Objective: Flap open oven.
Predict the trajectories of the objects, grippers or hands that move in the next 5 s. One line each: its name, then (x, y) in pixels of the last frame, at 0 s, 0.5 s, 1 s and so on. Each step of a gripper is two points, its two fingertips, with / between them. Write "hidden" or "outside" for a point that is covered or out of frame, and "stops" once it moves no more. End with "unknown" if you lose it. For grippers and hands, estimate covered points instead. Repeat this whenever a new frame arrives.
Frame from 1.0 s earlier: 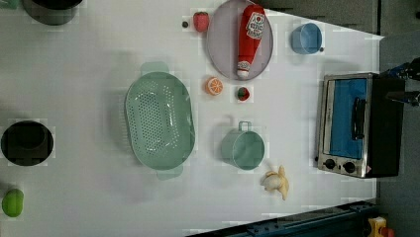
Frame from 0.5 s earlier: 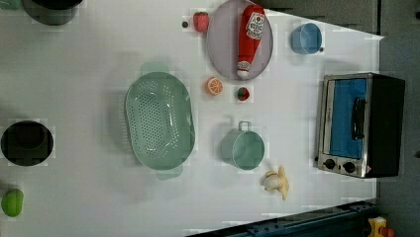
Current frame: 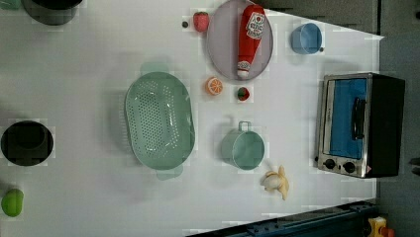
blue oven door: (348, 118) (348, 118) (348, 118) (348, 118) (348, 118) (347, 118) (344, 118) (336, 117) (317, 116) (312, 115) (312, 115)
robot gripper: (411, 162)/(413, 171) (392, 147)/(395, 152) (381, 129)/(383, 133) (371, 125)/(372, 129) (359, 126)/(359, 130) (356, 124)/(357, 128) (348, 121)/(349, 125) (329, 117)/(330, 122) (299, 118)/(299, 123) (293, 118)/(293, 122) outside

